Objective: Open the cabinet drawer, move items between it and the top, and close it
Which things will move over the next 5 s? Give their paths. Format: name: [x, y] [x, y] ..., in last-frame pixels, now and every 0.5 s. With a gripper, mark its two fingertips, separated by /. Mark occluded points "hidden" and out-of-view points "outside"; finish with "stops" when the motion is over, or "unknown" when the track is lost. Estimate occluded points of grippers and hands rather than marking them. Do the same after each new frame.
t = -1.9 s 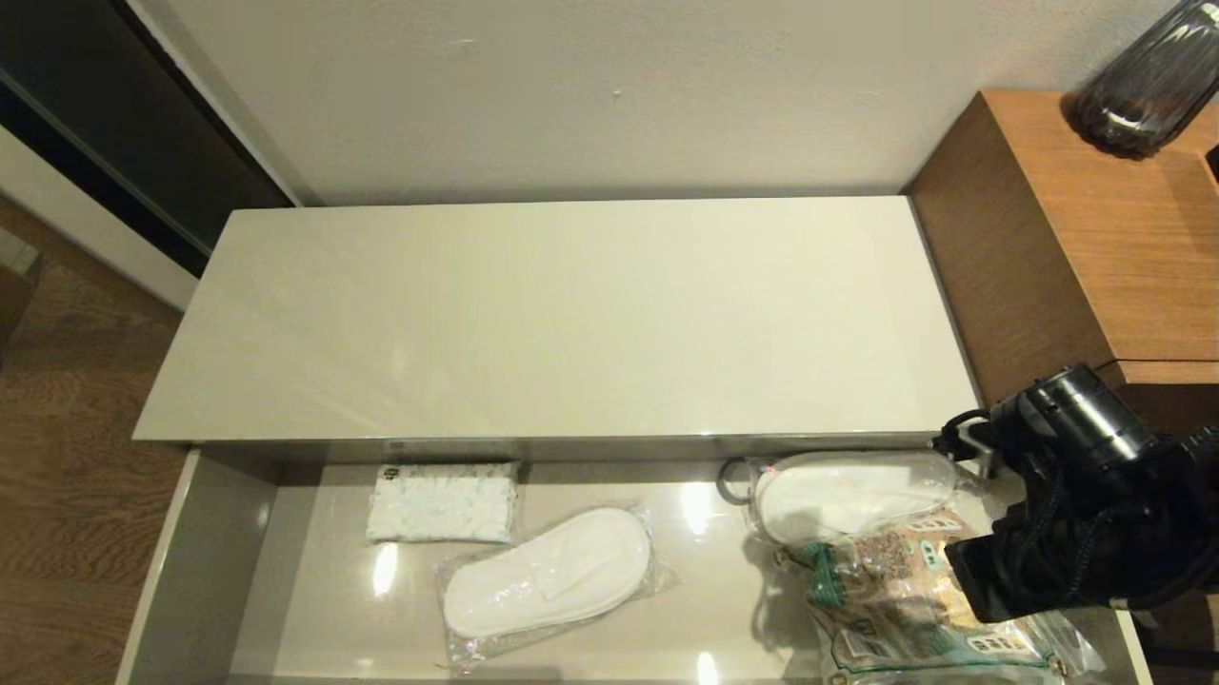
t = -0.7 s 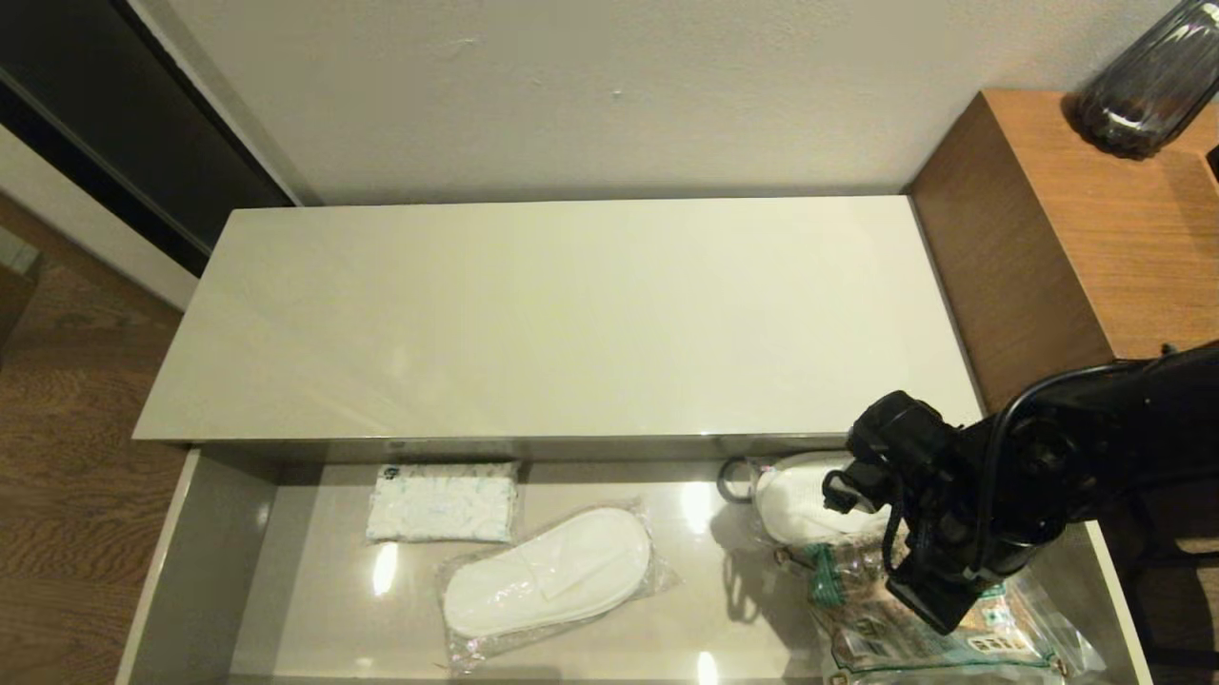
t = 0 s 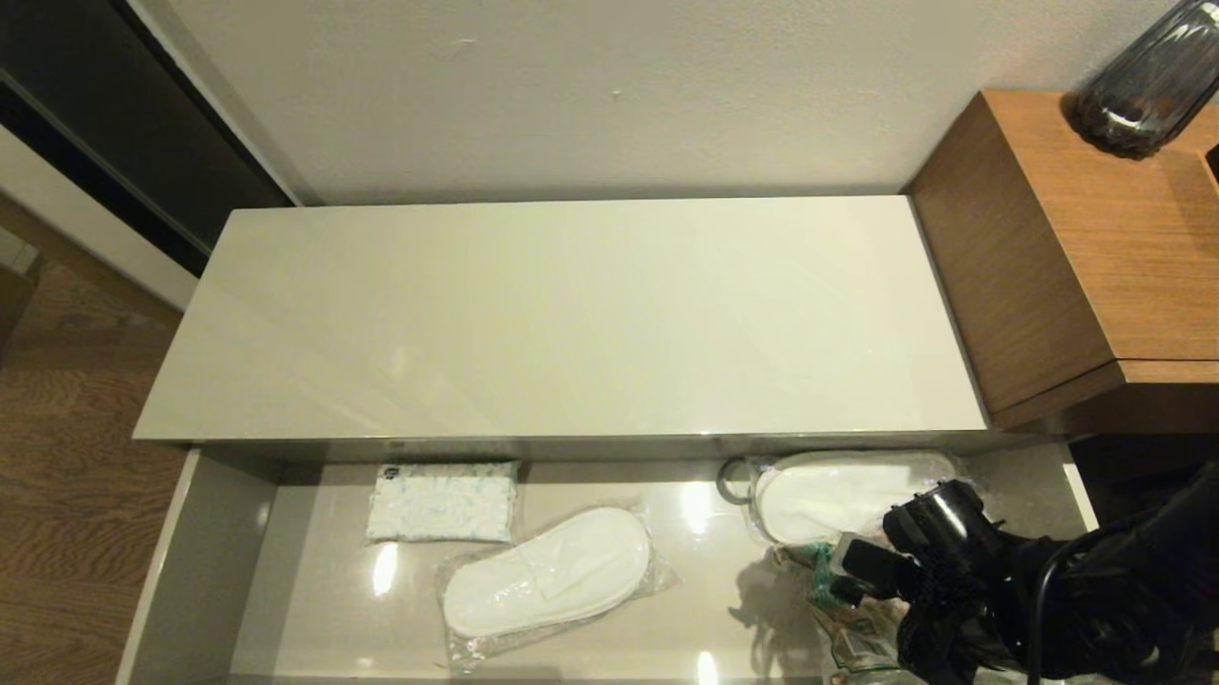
robot's right gripper: [913, 620]/[913, 617] [867, 586]/[868, 583] [807, 532]/[808, 530] [729, 533]/[730, 531] [669, 514]/[670, 512] [627, 519]/[627, 517] [606, 547]/[618, 501] [614, 554]/[633, 490] [621, 557]/[642, 487] [623, 560]/[641, 493] [625, 521]/[628, 512]

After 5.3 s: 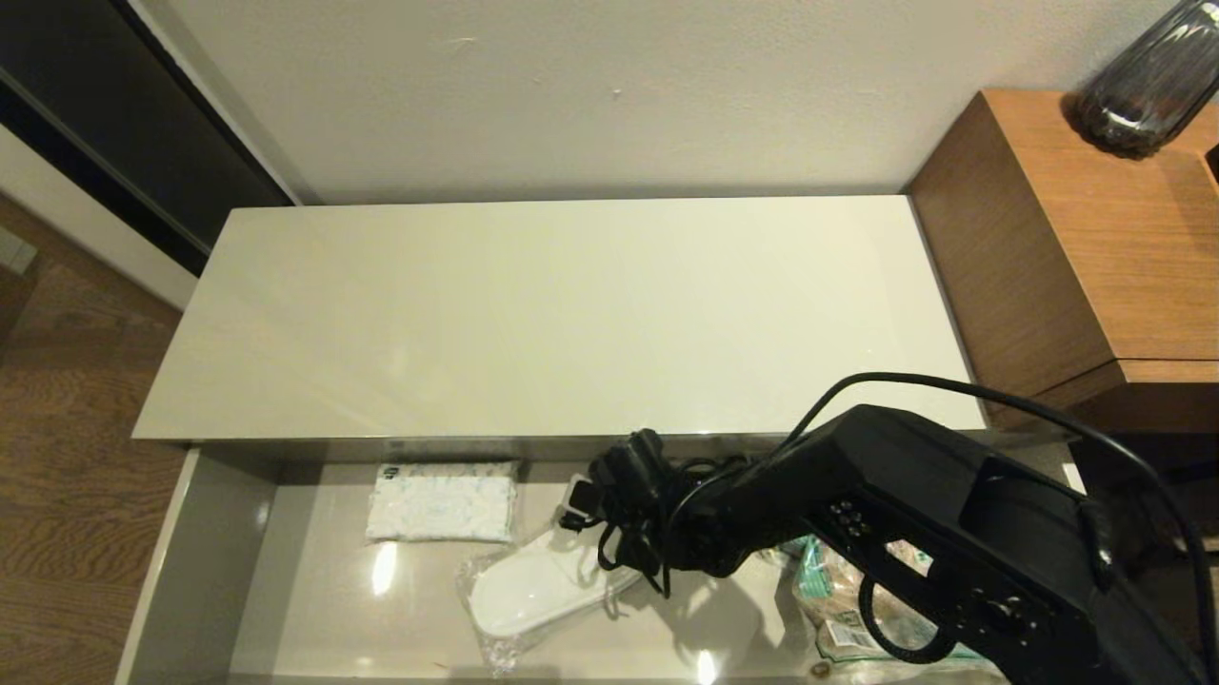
white slippers in plastic wrap: [568, 573] [603, 567] [640, 567] [666, 561] [699, 551] [735, 533] [773, 505] [811, 477] [836, 425] [839, 337] [794, 351]
robot's right gripper: [634, 514]/[635, 512] [669, 530]/[670, 527] [703, 538]/[704, 536] [716, 529]/[717, 527] [740, 524]/[741, 521] [748, 522]/[749, 519] [772, 516]/[773, 513] [825, 491]/[826, 488] [879, 414]/[881, 411] [902, 248]/[905, 245] [870, 239]/[883, 228]

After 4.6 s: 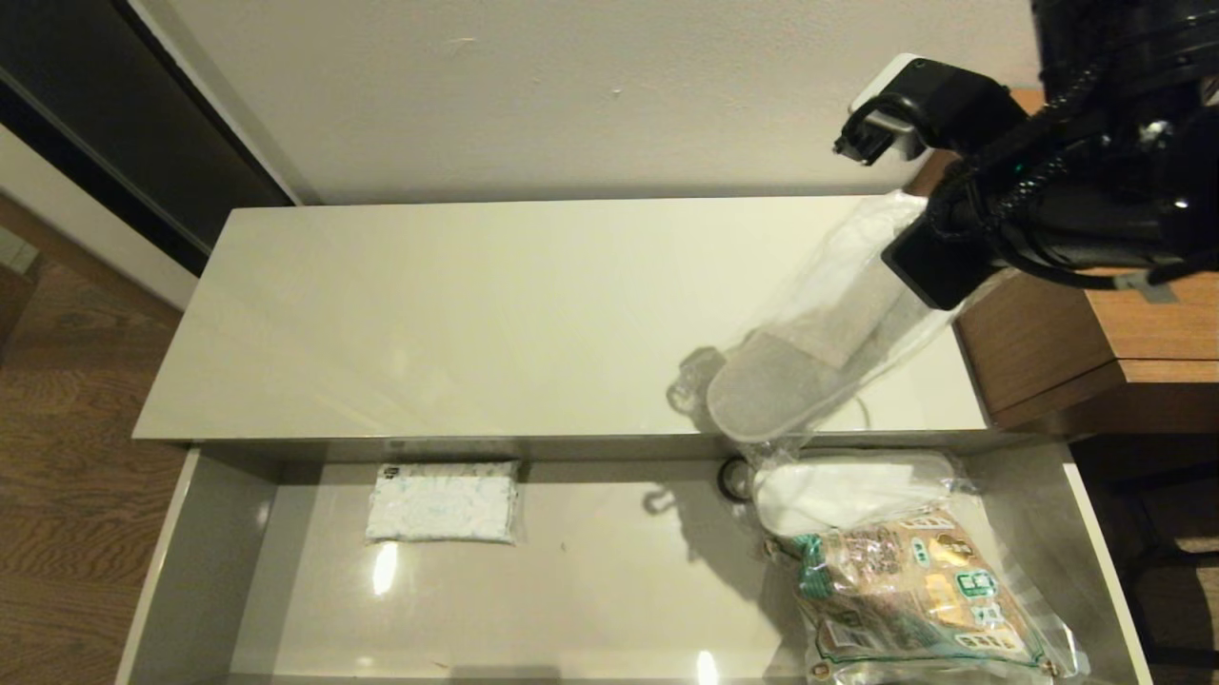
white slippers in plastic wrap: [840, 320] [787, 356] [787, 356] [787, 355] [790, 349] [793, 343] [800, 329] [819, 314] [831, 312] stops
robot's right gripper: [898, 227]/[900, 224] [861, 246]/[886, 224] [858, 283]/[919, 226] [849, 424]/[906, 337] [848, 410]/[859, 391] [784, 409]/[785, 406] [744, 380]/[745, 378] [794, 354]/[795, 352] [880, 405]/[882, 403] [1063, 459]/[1067, 457] [1051, 502]/[1056, 502]

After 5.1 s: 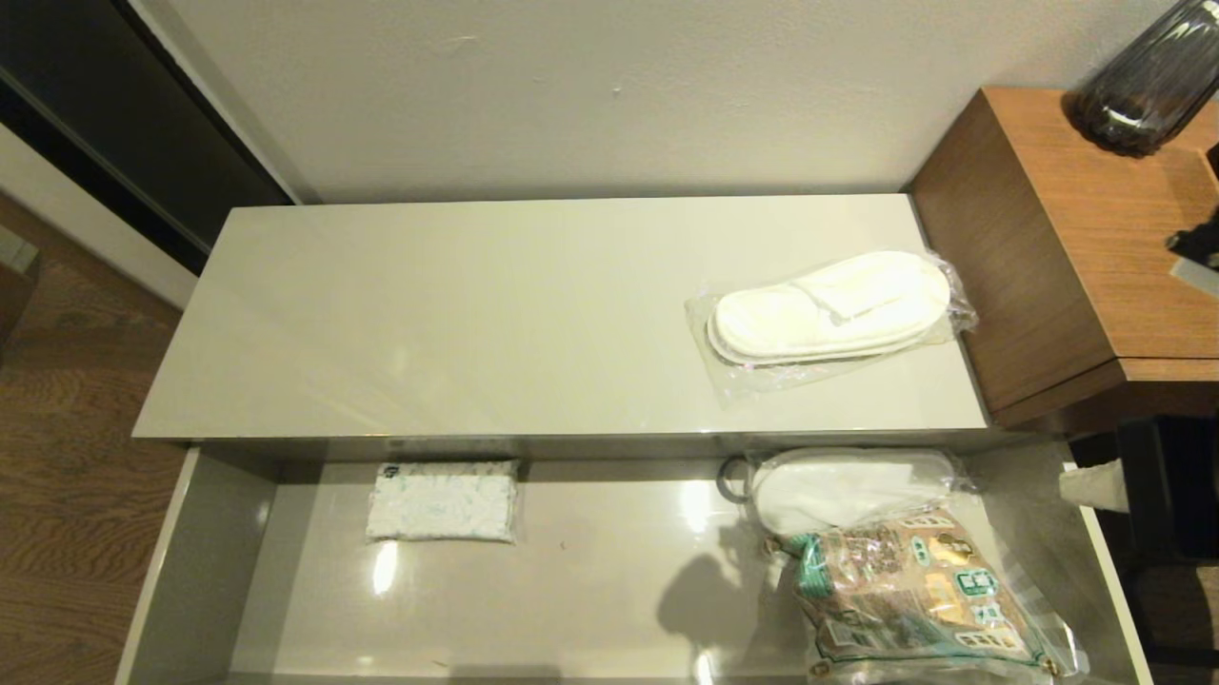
robot's right gripper: [1061, 491]/[1065, 491] [1001, 271]/outside outside outside outside outside outside outside outside outside outside

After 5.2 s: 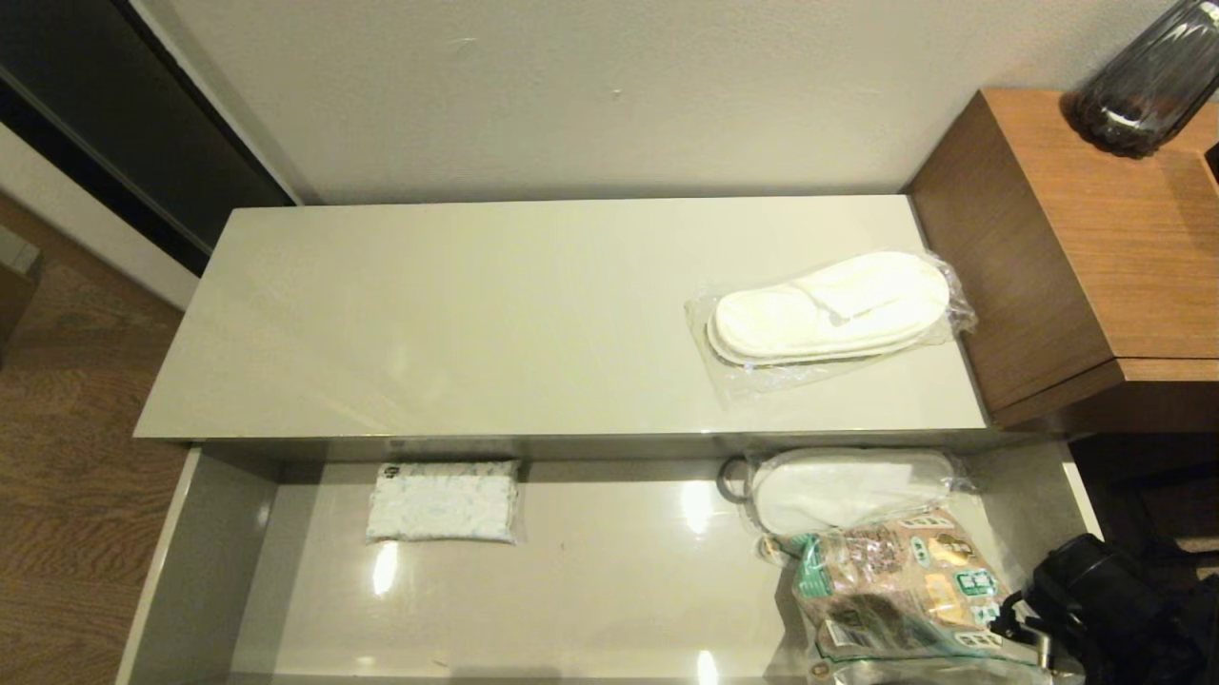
glossy cream cabinet drawer: [632, 575] [632, 575] [632, 575] [632, 575] [632, 575] [632, 575] [630, 536] [628, 488] [625, 459] [625, 448] [625, 445]
robot's right gripper: outside outside outside outside outside outside outside [943, 549]/[946, 551] [986, 507]/[989, 509] [1031, 471]/[1035, 473] outside

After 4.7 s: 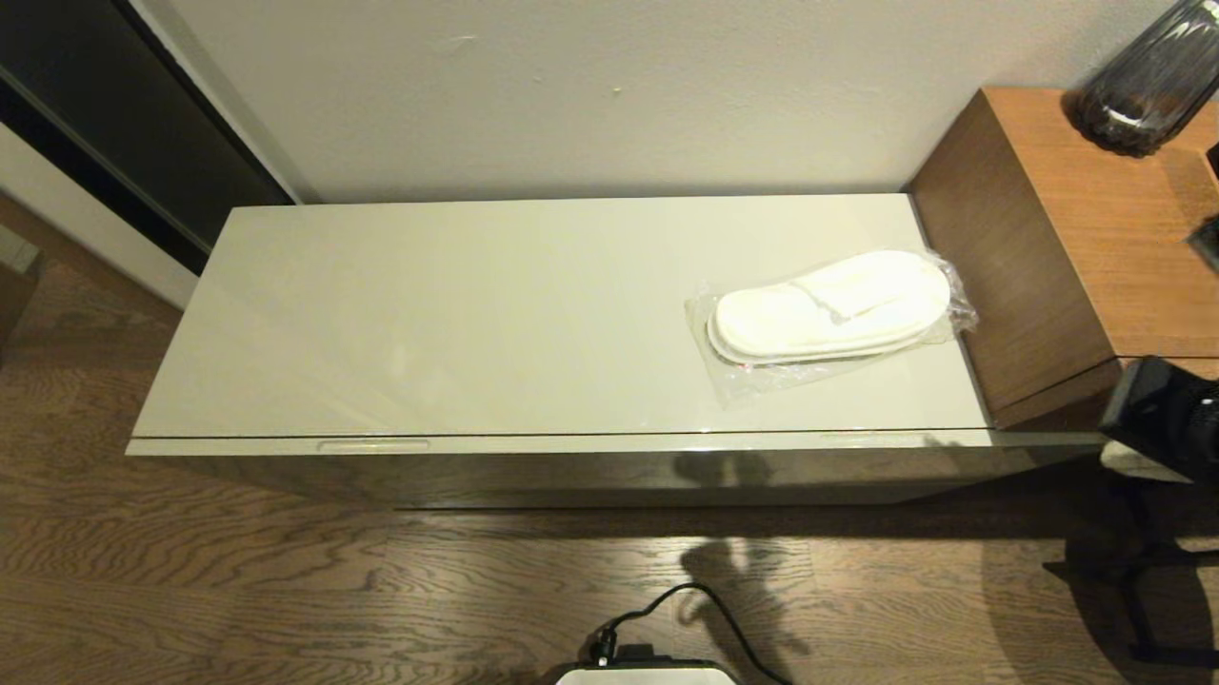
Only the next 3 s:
robot's right gripper: [1105, 458]/[1109, 460] outside outside outside outside outside outside

